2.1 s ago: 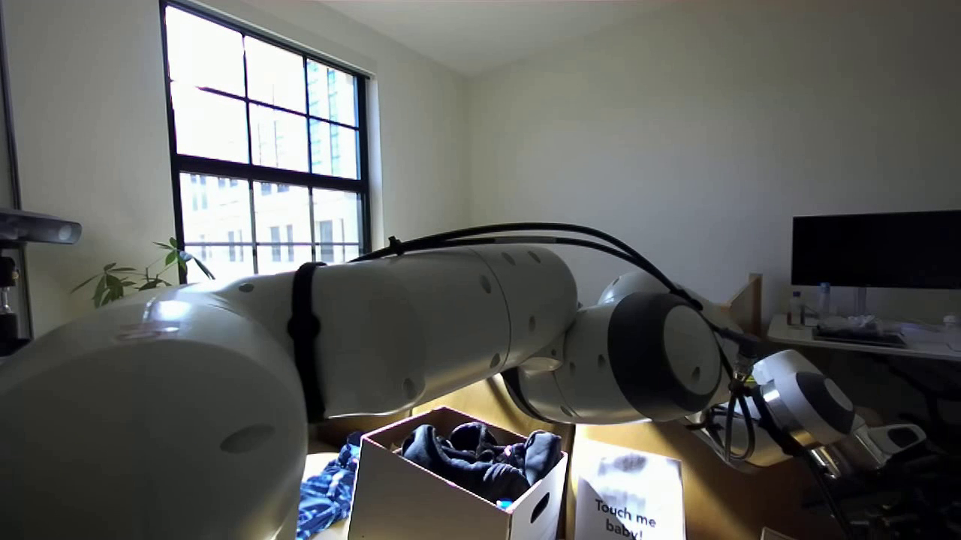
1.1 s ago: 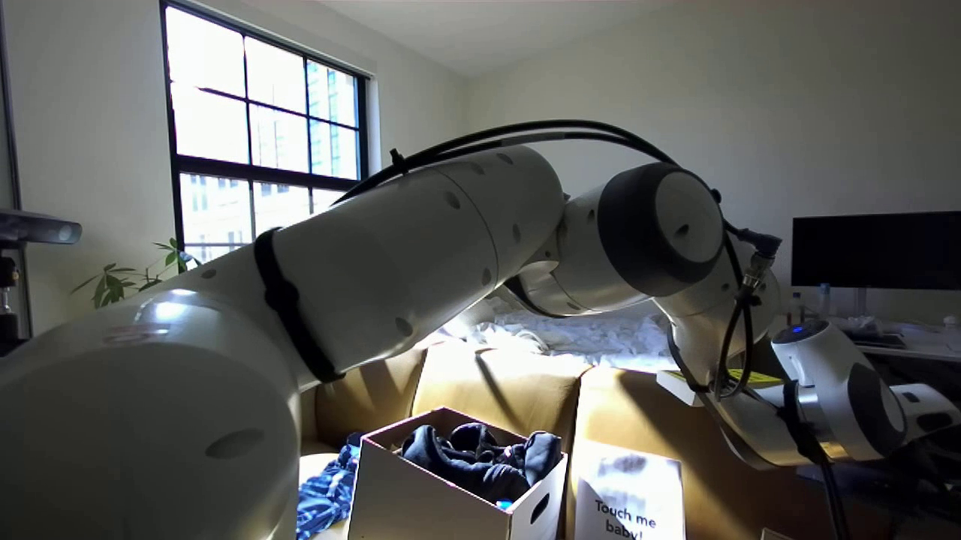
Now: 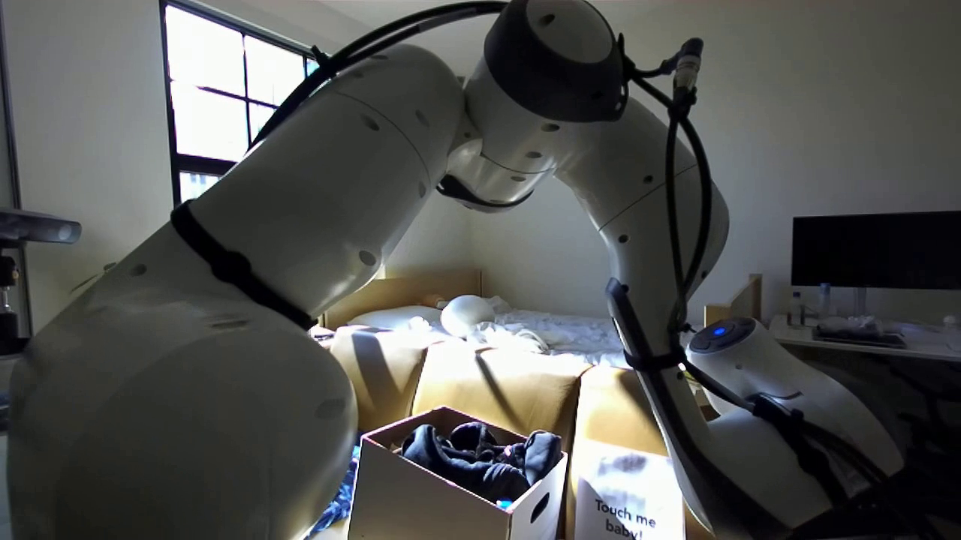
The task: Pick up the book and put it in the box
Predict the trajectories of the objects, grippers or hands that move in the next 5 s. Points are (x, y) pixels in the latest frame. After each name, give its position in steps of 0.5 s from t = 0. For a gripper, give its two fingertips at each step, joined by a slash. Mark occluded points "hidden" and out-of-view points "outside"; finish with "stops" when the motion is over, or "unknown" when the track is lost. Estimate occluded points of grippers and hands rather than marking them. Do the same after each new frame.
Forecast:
gripper: (872, 538)/outside (813, 523)/outside outside outside outside (768, 534)/(706, 514) outside outside outside outside outside

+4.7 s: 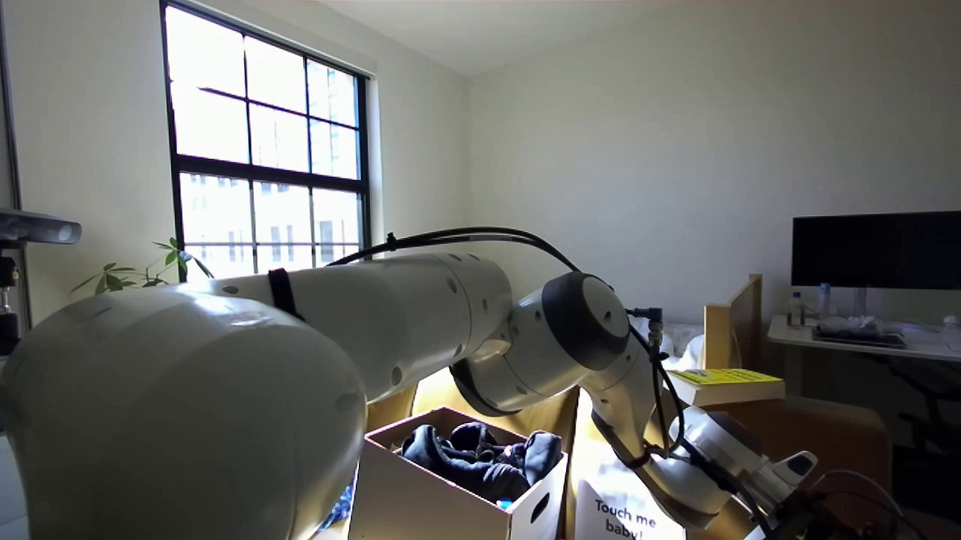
black spiral notebook: hidden hidden hidden hidden (810, 533) (744, 492) (660, 420) (586, 414) (599, 391) (679, 351) (686, 369)
gripper: outside outside outside outside (823, 509)/(817, 509) (762, 425)/(756, 424) (662, 374)/(657, 374) (573, 370)/(570, 370) (577, 343)/(574, 342) (726, 279)/(722, 278) (753, 302)/(749, 300)

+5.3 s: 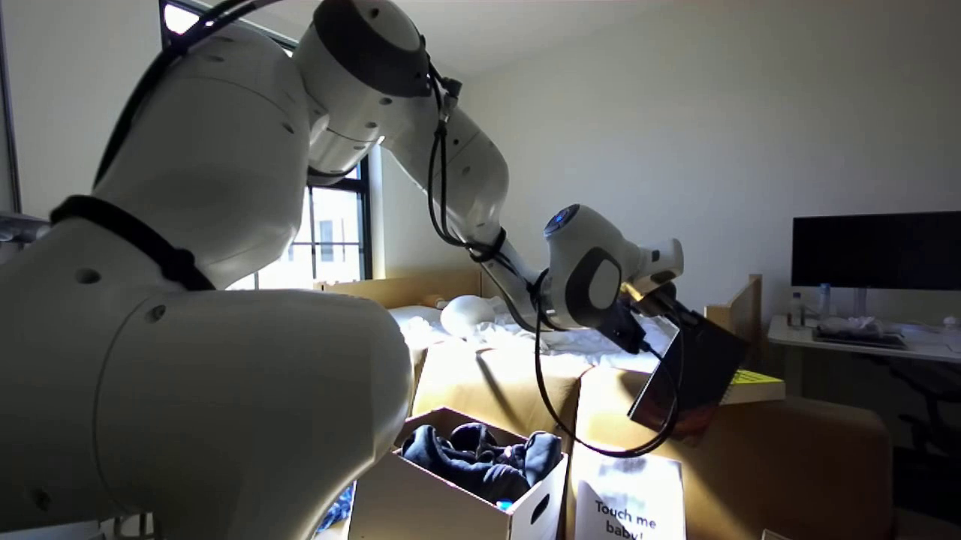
black spiral notebook: (689, 378) (599, 426) (559, 439) (523, 451) (506, 425) (490, 396) (493, 409) (502, 434) (502, 456) (495, 467) (495, 468)
gripper: (705, 336)/(701, 334) (612, 387)/(608, 385) (555, 390)/(550, 389) (534, 394)/(530, 393) (520, 355)/(516, 355) (468, 343)/(464, 343) (520, 368)/(516, 368) (515, 403)/(510, 403) (501, 404)/(480, 407) (474, 365)/(440, 373) (508, 330)/(474, 332)

